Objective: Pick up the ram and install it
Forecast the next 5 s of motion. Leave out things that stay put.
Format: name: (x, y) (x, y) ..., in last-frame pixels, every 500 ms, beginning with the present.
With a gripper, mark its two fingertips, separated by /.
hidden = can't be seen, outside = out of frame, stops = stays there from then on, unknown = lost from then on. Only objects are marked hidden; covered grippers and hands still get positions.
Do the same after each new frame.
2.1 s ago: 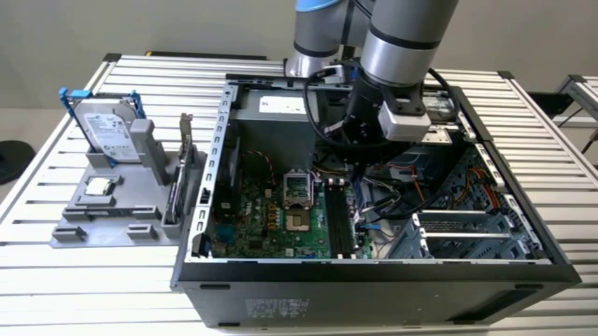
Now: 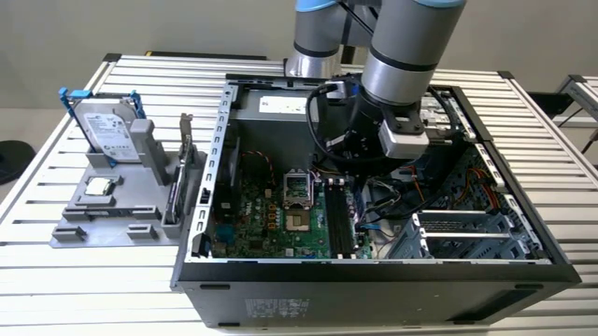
RAM stick: (359, 190) (358, 192) (358, 193) (357, 194) (357, 195) (357, 197) (357, 198) (357, 199) stops
gripper: (355, 189)/(355, 189) (355, 190)/(355, 190) (355, 190)/(355, 190) (355, 192)/(355, 192) (354, 193)/(354, 193) (354, 194)/(354, 194) (354, 196)/(354, 196) (354, 197)/(354, 197) (354, 198)/(354, 198) (354, 200)/(354, 200) (354, 203)/(354, 203)

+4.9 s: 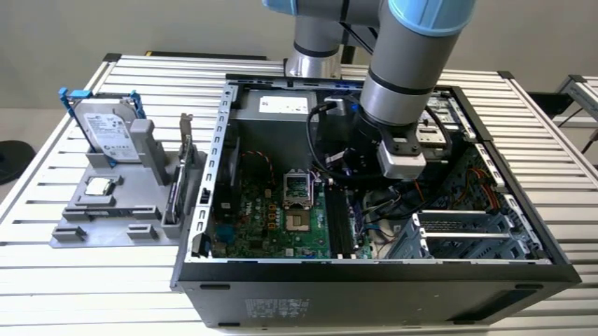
RAM stick: (357, 203) (358, 206) (358, 208) (358, 209) (356, 210) (356, 211) stops
gripper: (354, 202)/(354, 202) (355, 206)/(355, 206) (355, 208)/(355, 208) (354, 209)/(354, 209) (353, 210)/(353, 210) (352, 211)/(352, 211) stops

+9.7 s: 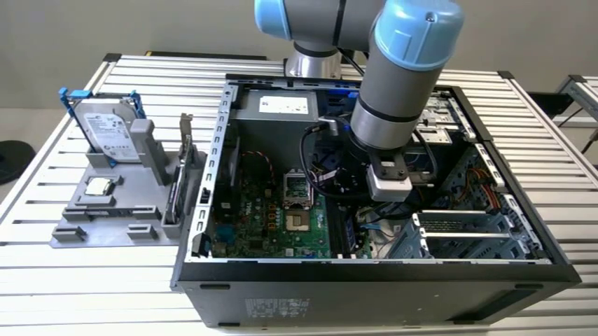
gripper: (347, 217)/(347, 217) (328, 212)/(369, 213) (324, 211)/(374, 213) (324, 209)/(375, 210) (326, 202)/(378, 204) (326, 201)/(379, 202) (351, 207)/(351, 207) stops

